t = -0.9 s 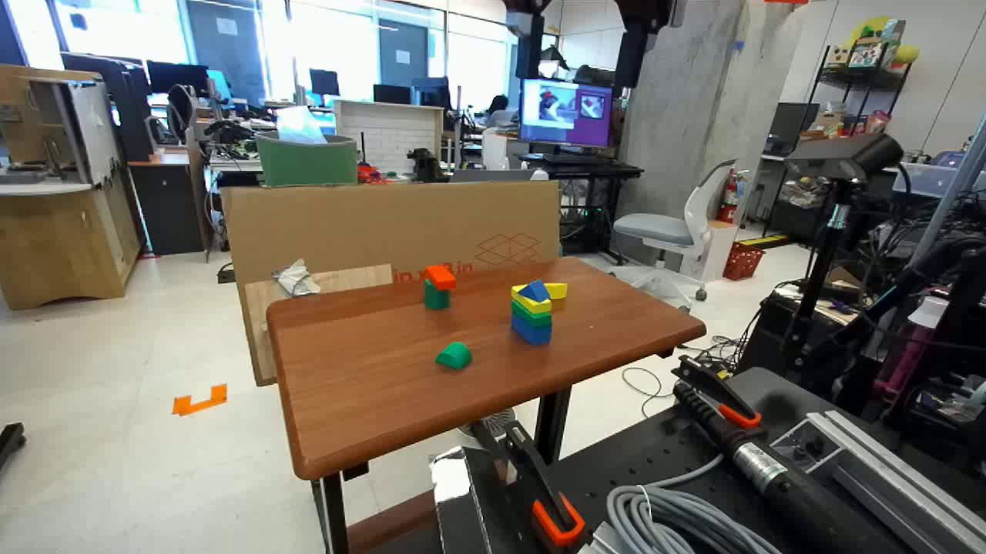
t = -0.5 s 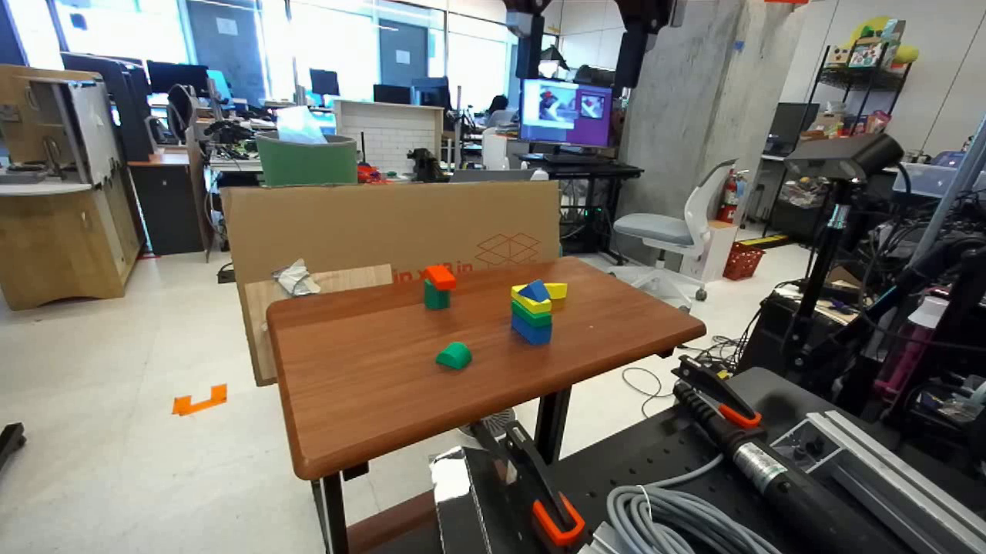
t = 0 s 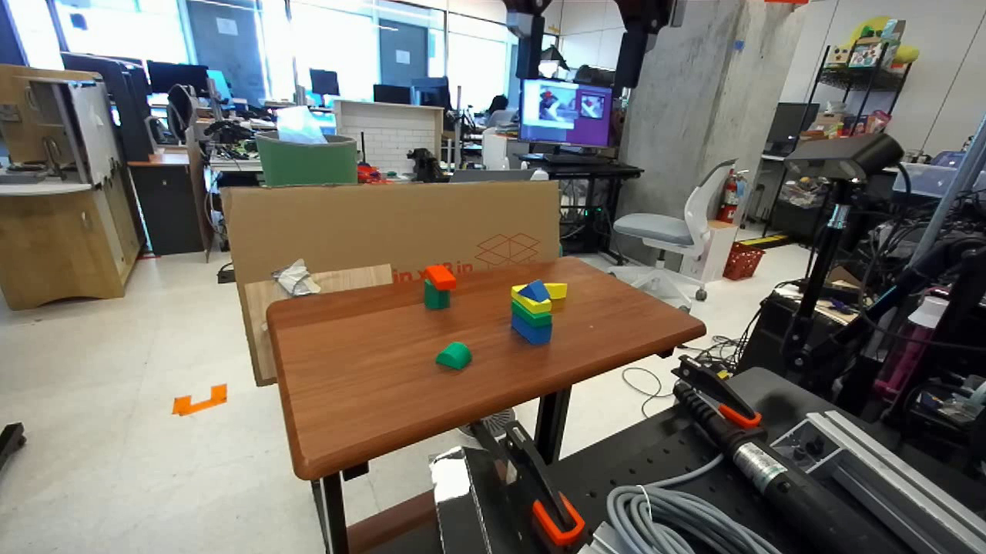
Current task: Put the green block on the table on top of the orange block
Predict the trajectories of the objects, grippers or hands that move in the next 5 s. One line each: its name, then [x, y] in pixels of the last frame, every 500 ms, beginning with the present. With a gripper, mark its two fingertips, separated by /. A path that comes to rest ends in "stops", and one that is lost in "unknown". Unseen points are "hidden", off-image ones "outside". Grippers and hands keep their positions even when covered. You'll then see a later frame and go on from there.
green half-round block: [453, 356] [453, 356] [453, 356] [453, 356] [453, 356] [453, 356] [452, 356] [447, 356] [443, 338] [443, 268] [451, 215]
gripper: [623, 84]/[533, 78] [581, 132]/[506, 141] [504, 228]/[456, 252] [478, 283]/[447, 314] [478, 323]/[449, 356] [471, 330]/[437, 362] [462, 344]/[430, 368] [445, 355]/[427, 368] [432, 341]/[411, 353] [419, 253]/[393, 257] [460, 210]/[435, 210]

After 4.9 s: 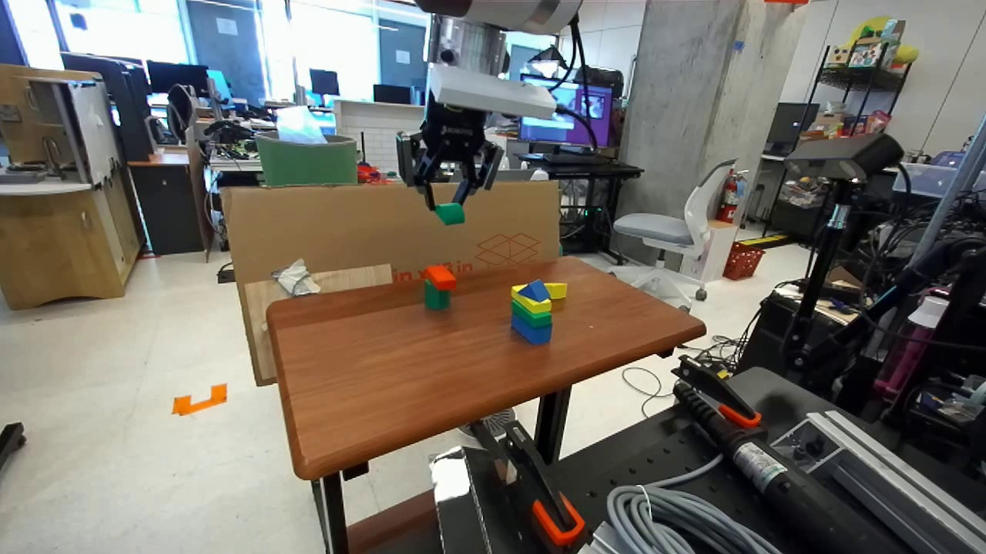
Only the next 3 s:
green half-round block: [448, 214] [463, 222] [460, 250] [450, 271] [444, 270] stops
gripper: [455, 212]/[430, 212] [471, 220]/[447, 219] [469, 247]/[446, 247] [460, 270]/[436, 271] [453, 268]/[429, 269] [458, 265]/[422, 266] [461, 237]/[402, 236]

